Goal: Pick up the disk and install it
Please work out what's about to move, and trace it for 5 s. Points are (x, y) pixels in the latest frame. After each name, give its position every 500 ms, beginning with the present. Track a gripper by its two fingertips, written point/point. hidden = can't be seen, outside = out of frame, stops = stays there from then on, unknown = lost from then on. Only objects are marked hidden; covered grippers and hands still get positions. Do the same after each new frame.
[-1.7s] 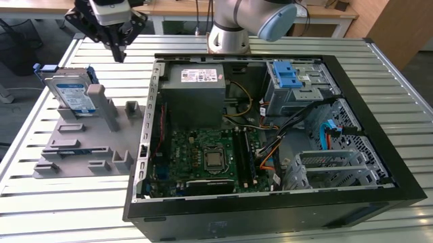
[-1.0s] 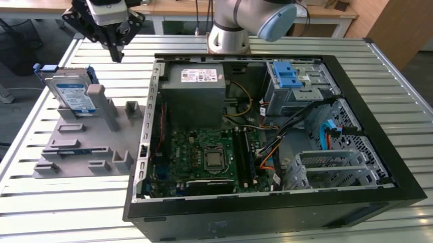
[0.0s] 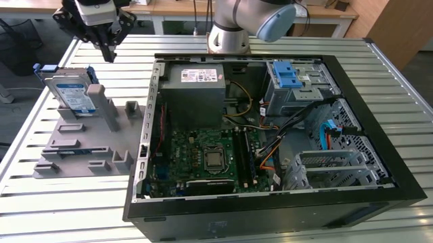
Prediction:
robot gripper: (107, 61)/(111, 61) (101, 61)/(105, 61) (96, 61)/(100, 61) (91, 61)/(95, 61) (86, 62)/(90, 62) (80, 62)/(85, 62) (76, 62)/(80, 62) (70, 62)/(74, 62) (65, 62)/(69, 62) (60, 62)/(65, 62) (56, 62)/(60, 62)

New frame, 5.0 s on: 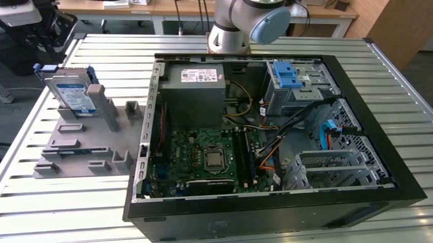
robot gripper: (56, 62)/(60, 62) (52, 62)/(56, 62) (48, 62)/(52, 62) (44, 62)/(48, 62) stops

